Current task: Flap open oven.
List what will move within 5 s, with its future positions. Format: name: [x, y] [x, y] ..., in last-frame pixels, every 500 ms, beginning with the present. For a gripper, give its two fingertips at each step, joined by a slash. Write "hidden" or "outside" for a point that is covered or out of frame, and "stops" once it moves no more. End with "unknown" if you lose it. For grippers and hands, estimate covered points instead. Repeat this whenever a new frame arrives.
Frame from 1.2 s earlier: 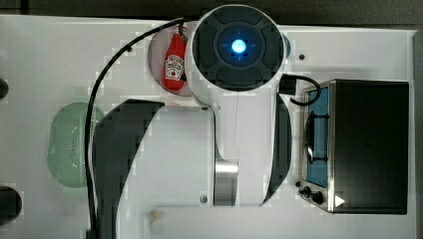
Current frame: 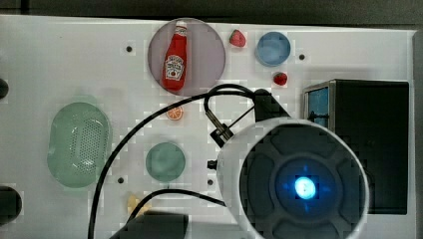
blue oven door with black handle: [317, 137] [317, 137] [317, 137] [317, 137] [317, 137] [317, 137] [317, 137] [312, 137] [300, 137] [294, 136] [287, 135]
robot gripper: [250, 143]/[271, 165] [270, 133]/[278, 156] [312, 136]/[300, 161] [322, 132]/[315, 155] [326, 132]/[321, 150] [322, 133]/[319, 145] [316, 133]/[315, 143] [304, 133]/[304, 142] [288, 133]/[288, 142] [275, 134]/[276, 142] [262, 134]/[263, 143]

